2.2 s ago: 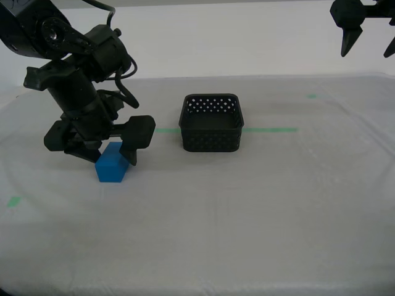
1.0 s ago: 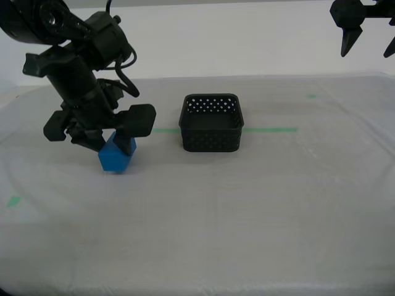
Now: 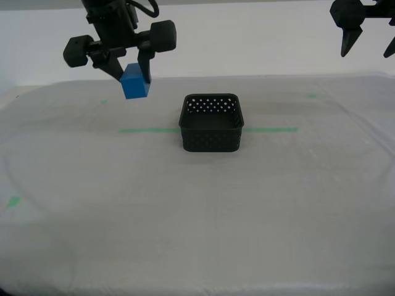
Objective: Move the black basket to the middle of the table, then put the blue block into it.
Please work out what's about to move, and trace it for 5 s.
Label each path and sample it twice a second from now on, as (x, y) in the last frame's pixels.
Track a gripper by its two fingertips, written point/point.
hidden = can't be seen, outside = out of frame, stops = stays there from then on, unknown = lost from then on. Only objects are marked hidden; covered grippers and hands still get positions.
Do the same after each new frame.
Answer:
blue block: (135, 81) (167, 74) (195, 80) (208, 101) (208, 107) (208, 110) (210, 117) stops
left gripper: (122, 83)/(149, 83) (156, 76)/(180, 78) (185, 81)/(206, 83) (198, 100)/(218, 101) (198, 106)/(218, 107) (198, 109)/(219, 110) (194, 110)/(226, 109) (193, 112)/(230, 108) (194, 104)/(230, 102) (184, 72)/(222, 70) (143, 55)/(184, 52)

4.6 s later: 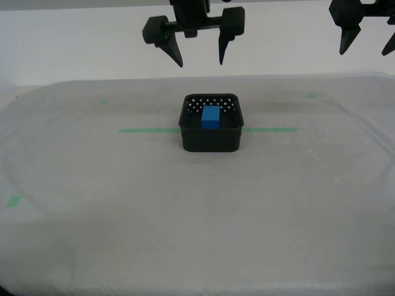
left gripper: (182, 67)/(221, 65) (137, 54)/(178, 50) (91, 48)/(134, 44) (59, 57)/(101, 52) (41, 47)/(82, 46) (41, 49)/(83, 48) (42, 51)/(83, 51) stops

